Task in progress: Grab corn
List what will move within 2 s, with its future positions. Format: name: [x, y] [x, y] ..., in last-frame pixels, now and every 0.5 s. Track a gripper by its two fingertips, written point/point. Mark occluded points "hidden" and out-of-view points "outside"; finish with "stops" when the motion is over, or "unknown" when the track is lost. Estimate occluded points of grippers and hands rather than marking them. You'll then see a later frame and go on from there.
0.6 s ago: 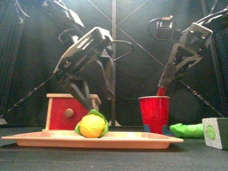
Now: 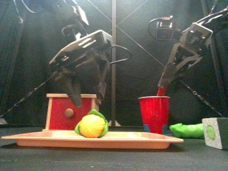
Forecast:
yellow toy corn with green husk: [92, 125] [92, 125] [92, 125] [87, 125] [83, 121]
left gripper: [79, 107]/[99, 104] [81, 115]/[108, 107] [77, 130]/[109, 125] [75, 137]/[107, 132] [77, 132]/[100, 131]

